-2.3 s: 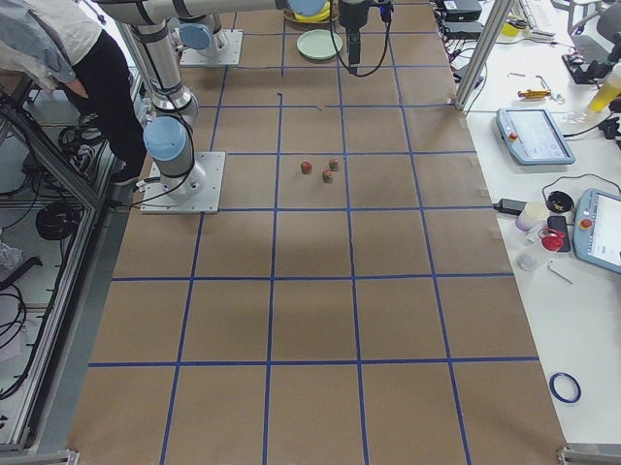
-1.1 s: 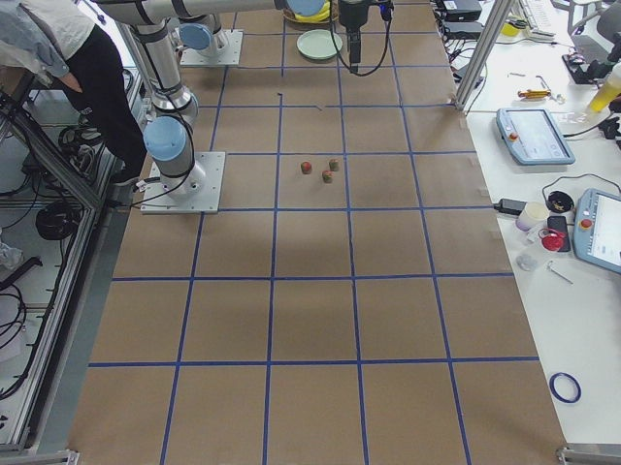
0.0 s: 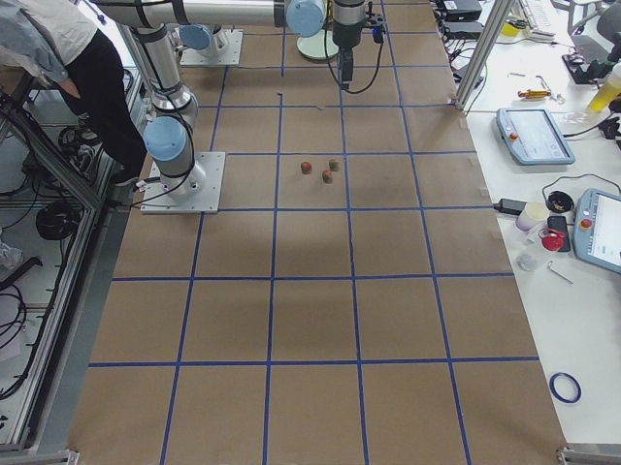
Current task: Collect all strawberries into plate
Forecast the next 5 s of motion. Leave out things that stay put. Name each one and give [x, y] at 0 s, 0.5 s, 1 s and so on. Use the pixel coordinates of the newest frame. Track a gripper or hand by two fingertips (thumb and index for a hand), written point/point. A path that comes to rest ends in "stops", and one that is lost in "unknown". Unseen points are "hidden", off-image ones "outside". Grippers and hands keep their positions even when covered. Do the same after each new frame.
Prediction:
red strawberry: [306, 168] [306, 168] [306, 167] [309, 163] [311, 159] [313, 142] [310, 107] [305, 103] [300, 99] [297, 97] hidden
person's hand: [75, 88]/[80, 98] [78, 127]/[81, 136] [81, 162]/[83, 171] [85, 157]/[89, 165] [89, 152]/[95, 159] [91, 151]/[98, 158] [89, 159]/[96, 165] [100, 158]/[107, 165] [110, 158]/[117, 165] [108, 178]/[115, 185] [92, 223]/[99, 230]
robot's right gripper: [332, 88]/[334, 106] [312, 128]/[316, 146] [302, 153]/[305, 172] [301, 159]/[304, 174] [303, 164]/[304, 170] [316, 137]/[317, 142] [304, 96]/[304, 101] [294, 93]/[294, 98] [296, 83]/[295, 99] [316, 100]/[318, 117] [334, 133]/[340, 150]

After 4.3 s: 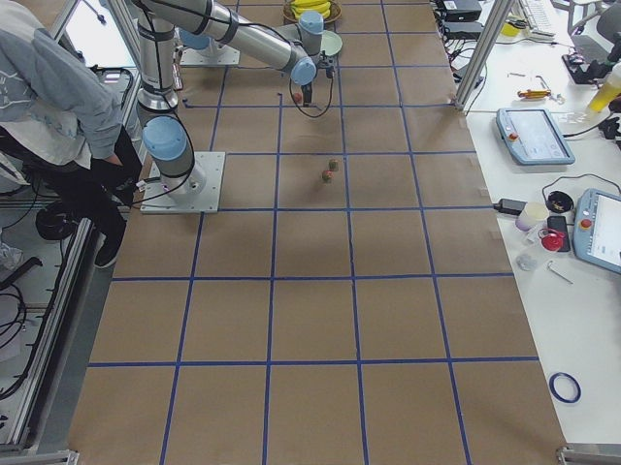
person's hand: [115, 158]/[122, 165] [99, 202]/[106, 209] [83, 247]/[90, 254] [68, 301]/[74, 308] [52, 364]/[58, 370] [38, 424]/[43, 430] outside outside outside outside outside
robot's right gripper: [302, 88]/[304, 104] [329, 117]/[332, 135] [333, 144]/[340, 161] [327, 151]/[334, 169] [327, 156]/[333, 171] [334, 159]/[337, 165] [333, 126]/[333, 133] [318, 90]/[317, 97] [316, 84]/[314, 90] [316, 76]/[314, 88] [327, 92]/[326, 109]

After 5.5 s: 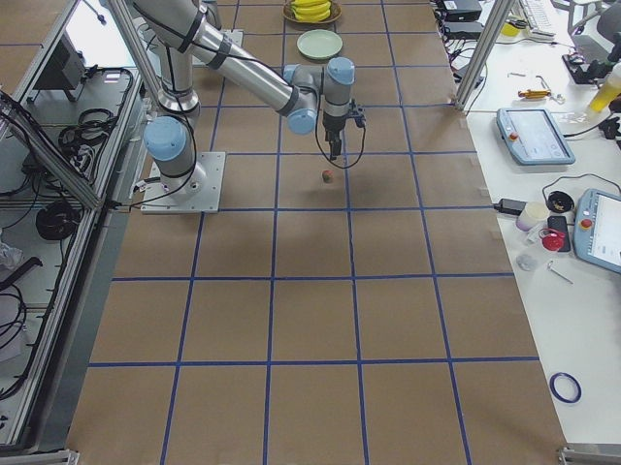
red strawberry: [327, 176] [327, 176] [327, 176] [330, 165] [334, 151] [332, 134] [326, 115] [320, 98] stops
robot's right gripper: [328, 142]/[332, 159] [321, 163]/[326, 183] [322, 162]/[327, 182] [323, 169]/[325, 180] [333, 157]/[334, 165] [328, 107]/[327, 114] [316, 93]/[314, 99] [322, 92]/[321, 100] [330, 92]/[331, 108] [330, 102]/[334, 119] [330, 91]/[335, 109]

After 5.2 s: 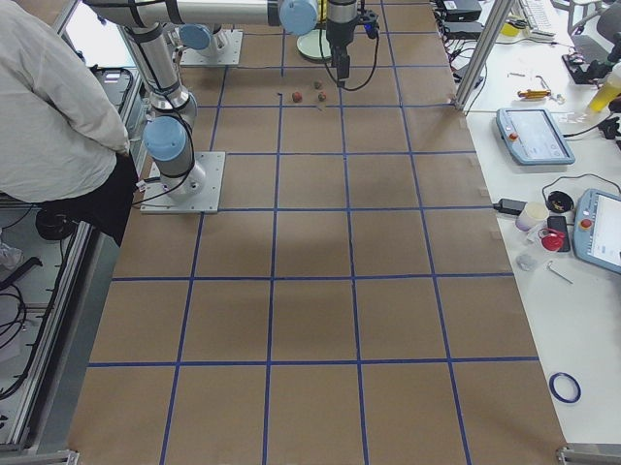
red strawberry with green top: [318, 85] [318, 85] [318, 85] [318, 85] [318, 85] [318, 85] [318, 85] [318, 77] [318, 65] [318, 53] [321, 52]
person's hand: outside outside [48, 141]/[52, 149] [66, 112]/[66, 122] [62, 137]/[64, 146] [57, 161]/[61, 170] [70, 181]/[76, 189] [75, 166]/[81, 174] [75, 135]/[78, 144] [74, 104]/[76, 113] [73, 104]/[75, 114]
robot's left gripper: outside outside outside [328, 22]/[327, 34] [325, 57]/[326, 68] [322, 75]/[323, 87] [320, 82]/[321, 90] [325, 74]/[325, 79] [327, 47]/[327, 52] [322, 42]/[322, 52] [327, 54]/[330, 67]
robot's right gripper: [335, 70]/[340, 88] [345, 52]/[349, 72] [347, 55]/[349, 75] [346, 57]/[348, 76] [345, 58]/[347, 77] stops

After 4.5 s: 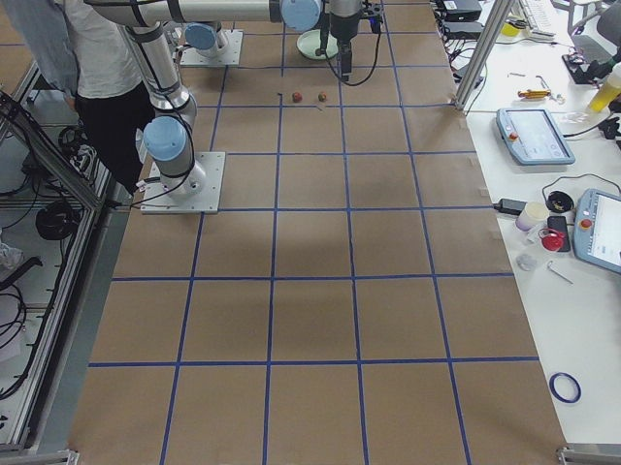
red strawberry: [322, 97] [322, 97] [322, 97] [322, 97] hidden hidden hidden hidden hidden hidden [327, 44]
person's hand: [74, 101]/[76, 110] [73, 104]/[75, 114] [65, 135]/[68, 145] [57, 169]/[61, 178] [60, 180]/[65, 188] [65, 190]/[68, 197] [67, 195]/[70, 201] outside outside outside outside
robot's left gripper: [322, 42]/[322, 53] [327, 56]/[330, 69] [325, 82]/[329, 93] [322, 91]/[326, 99] [325, 92]/[327, 97] [336, 64]/[337, 70] [330, 46]/[330, 52] [328, 42]/[328, 48] [327, 41]/[326, 54] [308, 69]/[310, 83] [297, 87]/[300, 100]

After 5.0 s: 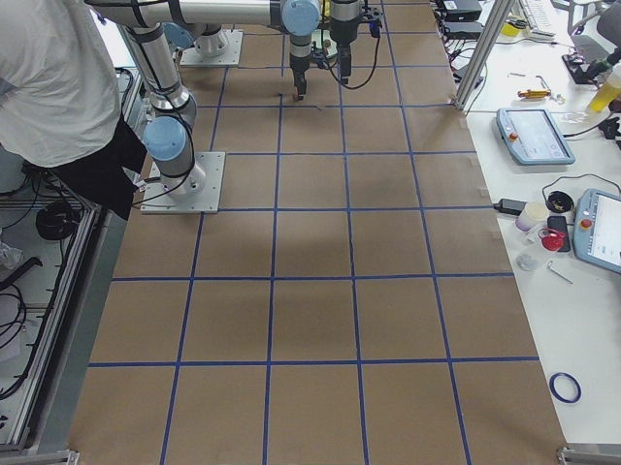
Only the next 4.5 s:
red strawberry: [297, 97] [298, 96] hidden hidden hidden [310, 48] stops
person's hand: outside outside outside outside outside [93, 140]/[99, 148] [81, 128]/[81, 134] [71, 118]/[67, 123] [72, 117]/[70, 122] [73, 115]/[73, 122]
robot's left gripper: [297, 86]/[301, 99] [298, 95]/[300, 102] [314, 80]/[316, 85] [328, 50]/[328, 55] [315, 41]/[315, 46] [318, 33]/[317, 44] [333, 8]/[332, 18] outside outside outside

